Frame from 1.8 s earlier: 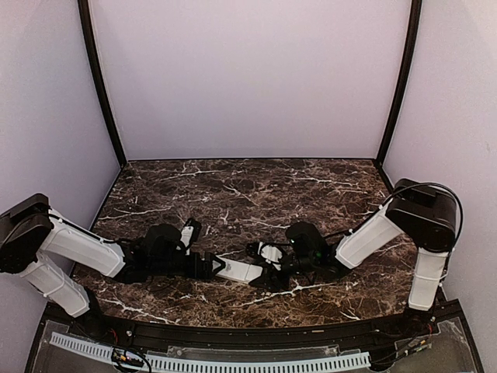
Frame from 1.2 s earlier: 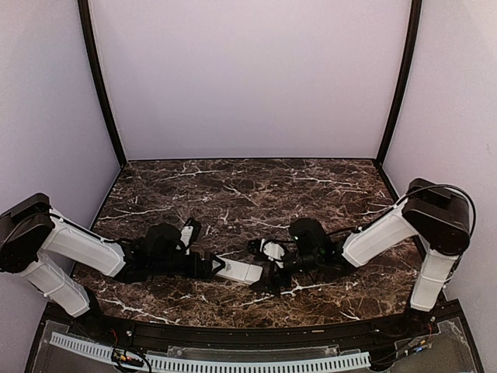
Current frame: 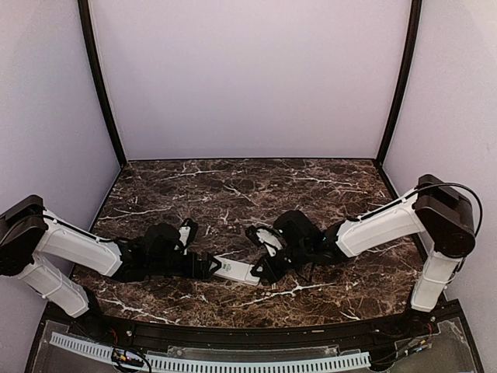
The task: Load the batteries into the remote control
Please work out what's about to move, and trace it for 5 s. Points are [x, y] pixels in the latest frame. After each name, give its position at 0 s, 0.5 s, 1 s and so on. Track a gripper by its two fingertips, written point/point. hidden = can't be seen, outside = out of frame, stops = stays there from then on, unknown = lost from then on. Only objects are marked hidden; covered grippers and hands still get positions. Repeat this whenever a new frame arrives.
robot's left gripper: [198, 263]/[220, 264] [198, 263]/[220, 264] [198, 263]/[220, 264] [199, 263]/[221, 264] [193, 260]/[211, 260] [200, 261]/[200, 261] [205, 263]/[205, 263] [212, 262]/[213, 263] [211, 274]/[212, 274] stops
robot's right gripper: [252, 273]/[252, 273] [250, 269]/[250, 269] [248, 275]/[248, 275] [245, 271]/[245, 271] [274, 268]/[274, 268] [272, 278]/[272, 278] [270, 279]/[270, 279] [260, 281]/[260, 281] [274, 282]/[274, 282] [266, 281]/[266, 281] [276, 277]/[276, 277]

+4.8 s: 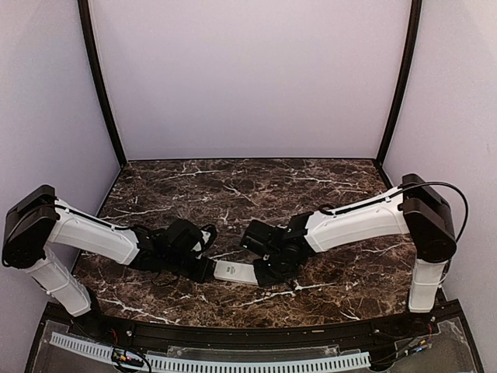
white remote control: [240, 273] [240, 273] [240, 273] [240, 273] [240, 273] [241, 273] [237, 269] [231, 212] [233, 190] [235, 187] [238, 215]
robot's left gripper: [214, 273]/[214, 273] [208, 274]/[208, 275] [215, 273]/[215, 274] [182, 241]/[202, 250] [152, 221]/[178, 230] [155, 226]/[181, 236] [160, 226]/[183, 236] [199, 213]/[212, 237] [241, 180]/[243, 215] [244, 186]/[246, 205] [230, 229]/[246, 232]
robot's right gripper: [268, 279]/[268, 279] [285, 276]/[285, 276] [268, 273]/[268, 273] [276, 261]/[300, 244] [216, 272]/[222, 243] [225, 282]/[226, 267] [221, 281]/[224, 267] [218, 193]/[219, 177] [225, 185]/[222, 167] [226, 180]/[224, 162] [256, 171]/[285, 160]

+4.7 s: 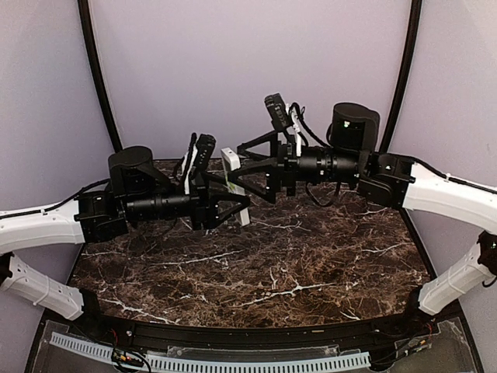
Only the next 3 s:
white remote control: [235, 186] [240, 230] [241, 253] [244, 254] stops
robot's left gripper: [239, 186]/[248, 199] [231, 245]/[248, 247] [234, 259]/[252, 256] [236, 260]/[255, 258] [232, 258]/[261, 255] [185, 193]/[218, 188] [95, 216]/[122, 201]
robot's right gripper: [229, 175]/[238, 150] [260, 188]/[290, 177] [265, 198]/[296, 188] [268, 202]/[300, 191] [269, 203]/[301, 192] [308, 188]/[337, 184] [359, 203]/[381, 210]

